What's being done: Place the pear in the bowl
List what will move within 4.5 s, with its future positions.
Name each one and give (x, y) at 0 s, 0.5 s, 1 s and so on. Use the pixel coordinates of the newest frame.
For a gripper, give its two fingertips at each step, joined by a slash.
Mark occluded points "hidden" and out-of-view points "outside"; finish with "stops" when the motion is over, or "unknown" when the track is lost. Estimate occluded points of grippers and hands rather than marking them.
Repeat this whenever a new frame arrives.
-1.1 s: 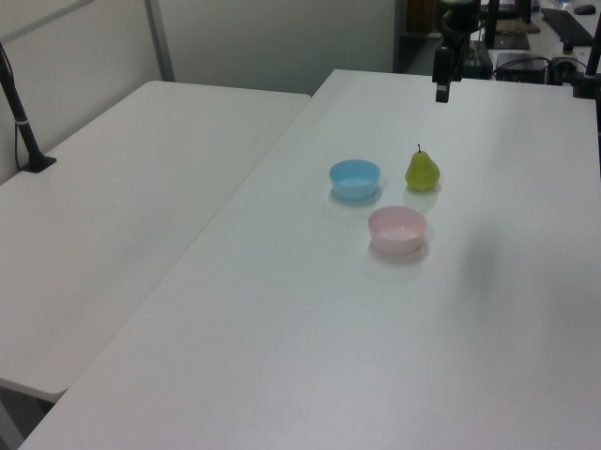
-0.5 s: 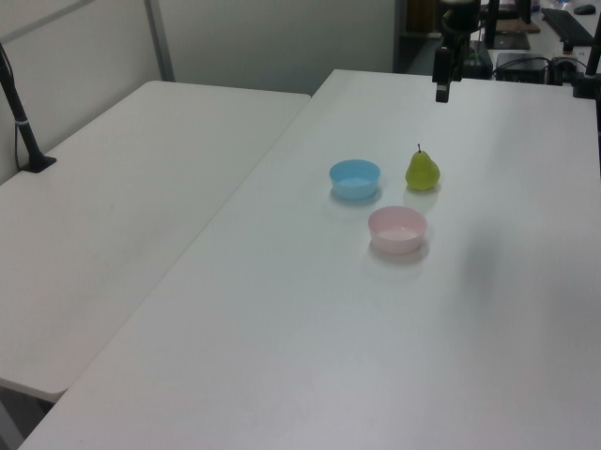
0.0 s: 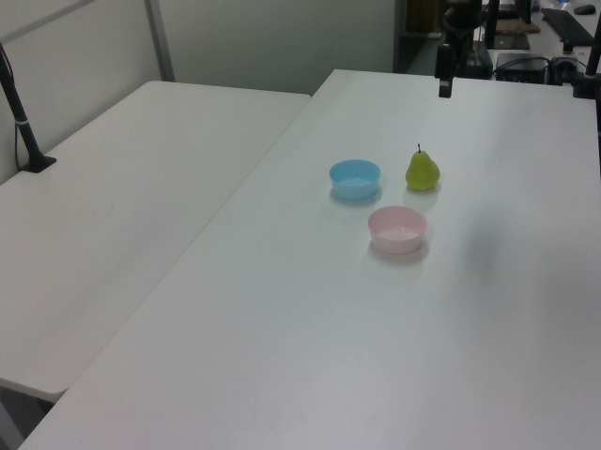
green pear: (423, 172) (423, 172) (423, 172) (422, 172) (421, 167) (419, 154) (406, 174) (400, 208) (399, 221) (400, 223)
robot gripper: (444, 97)/(459, 76) (448, 109)/(456, 89) (433, 152)/(439, 131) (423, 177)/(428, 156) (420, 180)/(423, 163) (418, 168)/(421, 151) (403, 189)/(410, 171) (396, 223)/(404, 202) (389, 229)/(400, 204) (392, 186)/(405, 159)

